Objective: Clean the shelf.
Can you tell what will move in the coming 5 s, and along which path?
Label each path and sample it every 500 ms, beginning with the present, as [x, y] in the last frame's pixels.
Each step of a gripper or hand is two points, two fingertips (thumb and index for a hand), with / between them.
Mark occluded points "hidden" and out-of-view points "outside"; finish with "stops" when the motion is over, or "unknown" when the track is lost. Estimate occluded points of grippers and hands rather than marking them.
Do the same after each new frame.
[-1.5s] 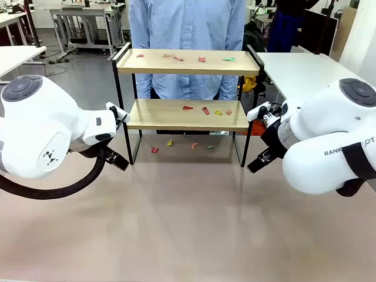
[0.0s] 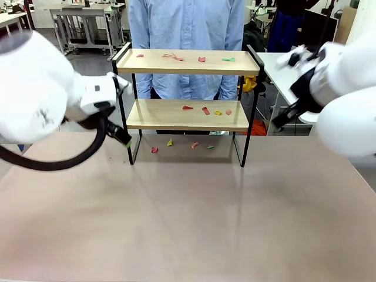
robot's left gripper: [130, 143]/[110, 130] [102, 122]/[96, 107] [83, 125]/[88, 110] [86, 120]/[90, 105] [95, 117]/[103, 105] [80, 126]/[96, 113] [80, 125]/[96, 112] [76, 116]/[87, 101] [71, 117]/[81, 103] [65, 122]/[77, 108] [57, 114]/[70, 102]
robot's right gripper: [299, 108]/[275, 123] [326, 93]/[310, 109] [337, 96]/[330, 112] [333, 96]/[324, 112] [277, 99]/[274, 109] [281, 114]/[283, 126] [281, 115]/[284, 127] [285, 123]/[287, 132] [292, 116]/[292, 125] [292, 108]/[295, 119] [291, 107]/[294, 118]

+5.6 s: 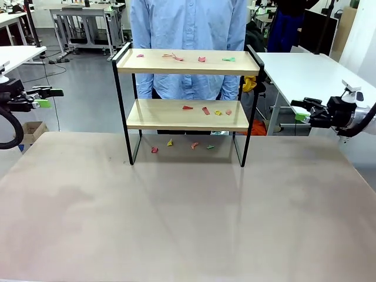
turquoise microfiber duster: hidden hidden hidden hidden [290, 45] [290, 65] [287, 67] [284, 67] [282, 65] stops
hand on the right: outside outside outside outside [296, 32]/[304, 51] [298, 59]/[305, 73] [295, 61]/[303, 75] [291, 62]/[300, 75] [288, 59]/[297, 72] [286, 59]/[295, 72] [285, 60]/[294, 72]
robot's right gripper: [293, 104]/[297, 116] [293, 105]/[298, 117] [293, 105]/[298, 117] [293, 105]/[298, 117] [293, 105]/[298, 117] [293, 105]/[298, 117] [293, 105]/[298, 117] [294, 103]/[300, 114] [323, 81]/[327, 83] [336, 62]/[322, 60] [332, 67]/[313, 65]

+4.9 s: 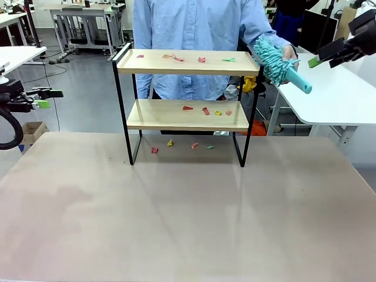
turquoise microfiber duster: [278, 64] [279, 64] [279, 64] [278, 64] [279, 65] [280, 64] [280, 63] [280, 66] [281, 66] [281, 69] [290, 75]
hand on the right: [285, 59]/[294, 72] [285, 60]/[295, 73] [285, 60]/[294, 73] [284, 60]/[293, 73] [286, 61]/[294, 73] [287, 59]/[294, 72] [287, 59]/[295, 72] [287, 59]/[295, 70] [270, 96]/[265, 109] outside outside
robot's right gripper: [331, 67]/[311, 65] [335, 65]/[316, 63] [333, 53]/[308, 52] [324, 63]/[295, 64] [319, 81]/[291, 82] [305, 88]/[295, 89] [300, 90]/[300, 90] [304, 91]/[301, 91] [306, 90]/[302, 91] [305, 93]/[301, 93] [311, 94]/[307, 94]

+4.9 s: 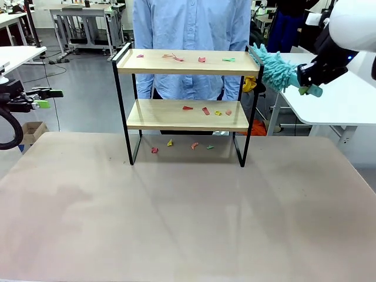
turquoise microfiber duster: [282, 70] [317, 96] [329, 140] [304, 186] [294, 190] [288, 192] [288, 192] [287, 191] [284, 190] [240, 151] [182, 99]
hand on the left: outside outside outside outside outside [180, 66]/[176, 74] [192, 50]/[186, 62] [202, 37]/[195, 52] [203, 37]/[195, 52] [202, 38]/[194, 52] outside
robot's right gripper: [306, 93]/[302, 93] [372, 107]/[368, 108] outside outside [355, 167]/[357, 171] [358, 167]/[360, 171] [358, 167]/[360, 171] [358, 167]/[360, 171] [357, 167]/[359, 171] [319, 144]/[319, 147] [241, 110]/[237, 113]

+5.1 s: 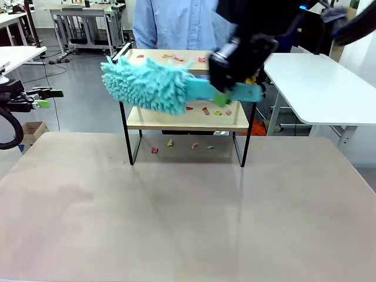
turquoise microfiber duster: [170, 88] [157, 75] [143, 61] [120, 6] [128, 22] [125, 33] [126, 43] [134, 47] [143, 51] [159, 55] [206, 57]
small red paper scrap: [201, 59] hidden hidden [201, 59] [201, 59] [201, 59] [201, 59] [201, 59] [201, 59] [204, 59] [216, 60]
robot's right gripper: [224, 102]/[219, 105] [197, 93]/[191, 94] [192, 86]/[186, 88] [146, 27]/[138, 28] [137, 46]/[130, 45] [125, 46]/[118, 45] [122, 61]/[115, 60] [120, 73]/[114, 71] [123, 74]/[117, 73] [160, 71]/[155, 70] [206, 76]/[200, 74]

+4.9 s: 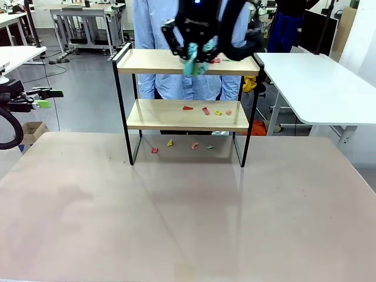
turquoise microfiber duster: [197, 56] [240, 57] [256, 50] [232, 45] [208, 39] [183, 34] [167, 102] [207, 161] [236, 184] [241, 189] [243, 191]
small red paper scrap: [216, 60] hidden [246, 160] [246, 161] [245, 163] stops
green paper scrap: [229, 59] hidden [268, 164] stops
robot's right gripper: [195, 75]/[190, 73] [245, 85]/[239, 83] [267, 70]/[261, 69] [262, 66]/[256, 65] [258, 32]/[252, 30] [231, 63]/[226, 62] [246, 121]/[244, 122] [280, 166]/[279, 168] [315, 190]/[315, 192] [320, 195]/[320, 198] [320, 195]/[320, 198]

